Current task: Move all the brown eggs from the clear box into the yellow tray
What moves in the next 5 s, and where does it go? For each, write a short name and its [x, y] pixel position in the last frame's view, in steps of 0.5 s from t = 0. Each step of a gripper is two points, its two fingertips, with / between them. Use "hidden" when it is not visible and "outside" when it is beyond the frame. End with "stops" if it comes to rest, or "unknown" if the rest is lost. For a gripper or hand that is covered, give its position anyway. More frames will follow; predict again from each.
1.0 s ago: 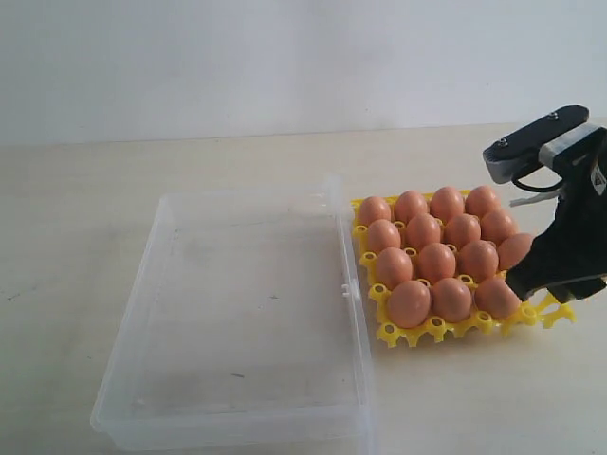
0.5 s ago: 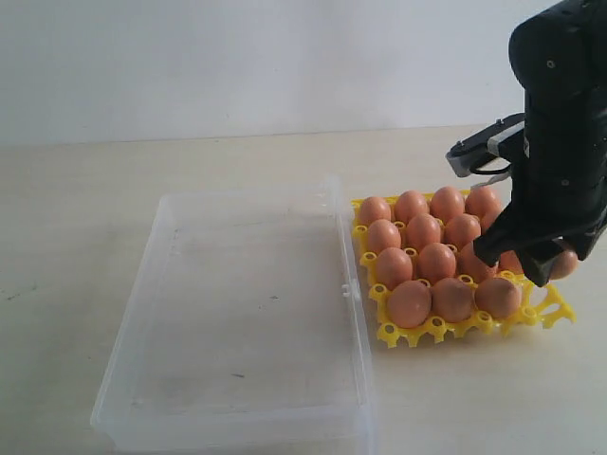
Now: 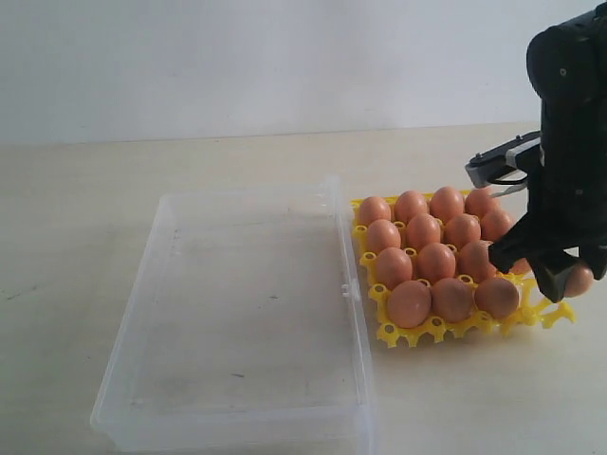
brown egg: [571, 278] [569, 288] [563, 293] [553, 294] [540, 292] stops
robot's right gripper: [551, 294]/[593, 273] [551, 310]/[592, 289] [549, 320]/[589, 298] [543, 309]/[587, 285] [565, 212]/[603, 196] outside outside outside outside outside outside

